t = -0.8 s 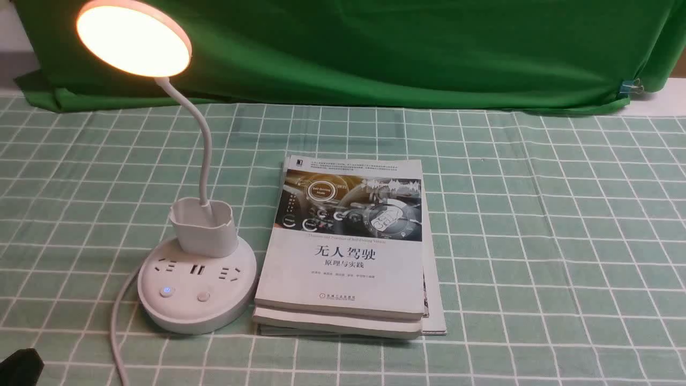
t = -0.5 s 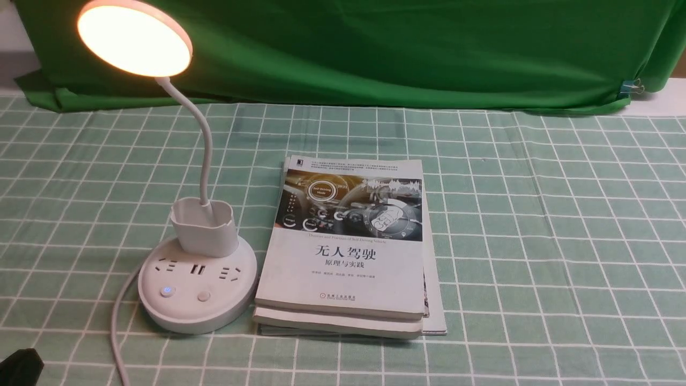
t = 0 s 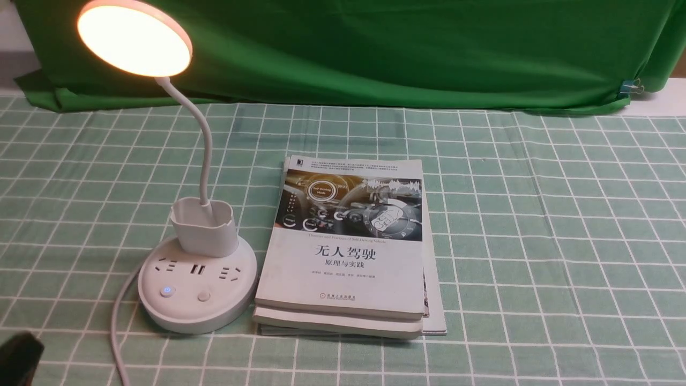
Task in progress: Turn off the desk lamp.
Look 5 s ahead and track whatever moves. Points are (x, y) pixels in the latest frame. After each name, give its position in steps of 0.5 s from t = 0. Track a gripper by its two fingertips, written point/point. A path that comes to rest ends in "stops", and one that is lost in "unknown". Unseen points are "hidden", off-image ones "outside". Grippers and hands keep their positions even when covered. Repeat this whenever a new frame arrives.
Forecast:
robot's left gripper: (30, 346)/(30, 346) (41, 324)/(41, 324) (92, 321)/(92, 321) (175, 355)/(175, 355) (177, 338)/(177, 338) (180, 344)/(180, 344) (199, 300)/(199, 300) (205, 286)/(205, 286) (206, 300)/(206, 300) (207, 292)/(207, 292) (205, 289)/(205, 289)

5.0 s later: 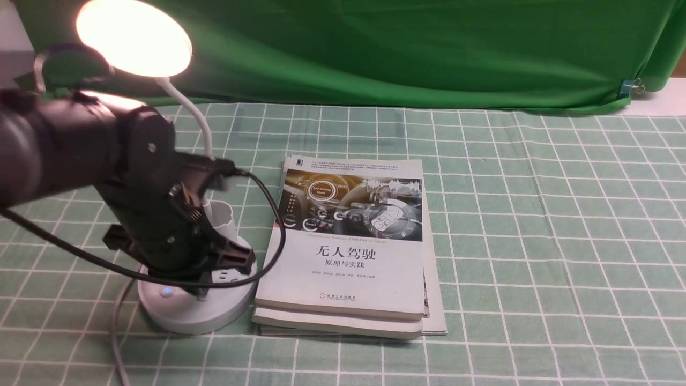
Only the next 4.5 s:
robot's left gripper: (205, 289)/(205, 289) (205, 300)/(205, 300) (195, 272)/(195, 272) (116, 270)/(116, 270) (57, 339)/(57, 339) (65, 353)/(65, 353) (40, 336)/(40, 336) (6, 338)/(6, 338) (24, 361)/(24, 361) (24, 361)/(24, 361)

